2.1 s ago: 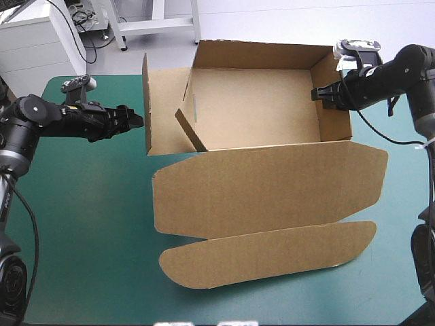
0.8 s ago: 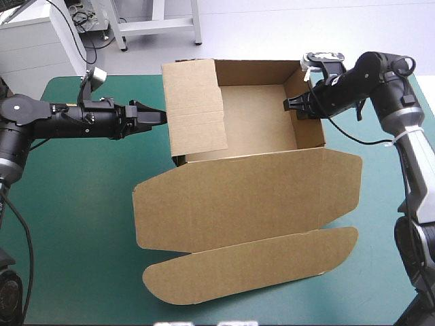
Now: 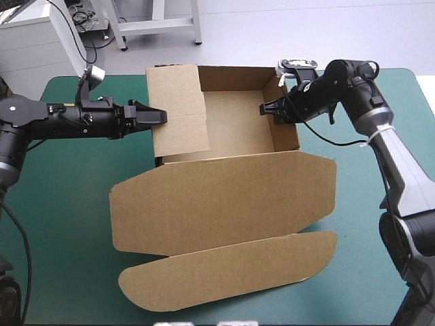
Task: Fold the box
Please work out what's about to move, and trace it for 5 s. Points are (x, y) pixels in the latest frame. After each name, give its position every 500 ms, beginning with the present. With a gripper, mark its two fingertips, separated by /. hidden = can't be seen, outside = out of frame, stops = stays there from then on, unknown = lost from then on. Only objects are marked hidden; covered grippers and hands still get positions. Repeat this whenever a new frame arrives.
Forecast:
brown cardboard box: (224, 190) (213, 197) (209, 203) (204, 208) (198, 209) (194, 210) (197, 209) (200, 207) (206, 208) (219, 220) (221, 224)
left gripper: (167, 114)/(167, 120) (158, 129)/(158, 135) (150, 150)/(145, 152) (143, 161)/(135, 161) (133, 161)/(126, 161) (127, 162)/(120, 162) (130, 160)/(124, 159) (136, 156)/(130, 156) (145, 155)/(138, 155) (160, 168)/(154, 167) (164, 171)/(158, 169)
right gripper: (275, 123)/(281, 122) (261, 126)/(267, 125) (254, 133)/(260, 132) (250, 138)/(256, 136) (249, 140)/(255, 139) (246, 142)/(252, 140) (249, 142)/(255, 141) (254, 141)/(260, 141) (260, 143)/(266, 142) (266, 156)/(272, 154) (267, 161)/(272, 159)

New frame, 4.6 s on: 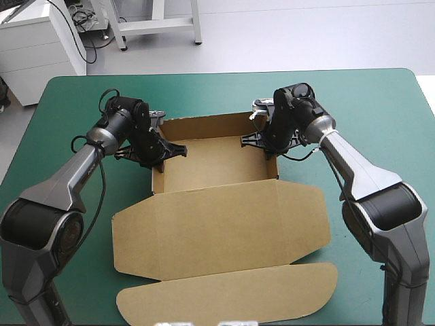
brown cardboard box: (222, 223) (221, 224) (221, 223) (221, 221) (221, 221) (221, 221) (221, 221) (221, 221) (226, 219) (256, 194) (336, 183)
left gripper: (163, 171)/(157, 169) (164, 171)/(158, 169) (170, 170)/(154, 169) (177, 160)/(148, 159) (168, 140)/(131, 141) (116, 190)/(83, 193) (65, 240)/(35, 245) (78, 285)/(51, 287) stops
right gripper: (267, 159)/(273, 157) (267, 161)/(272, 159) (267, 157)/(279, 155) (268, 147)/(287, 145) (267, 130)/(289, 128) (265, 142)/(286, 140) (263, 154)/(284, 152) (268, 156)/(275, 153) (271, 153)/(277, 151) (308, 137)/(313, 135) (400, 140)/(401, 140)

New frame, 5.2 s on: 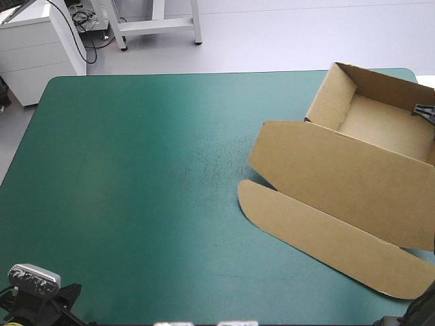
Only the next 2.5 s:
brown cardboard box: (367, 179) (391, 186) (394, 192) stops
right gripper: (434, 141)/(434, 141) outside outside outside (392, 227)/(416, 230) (378, 269)/(403, 269)

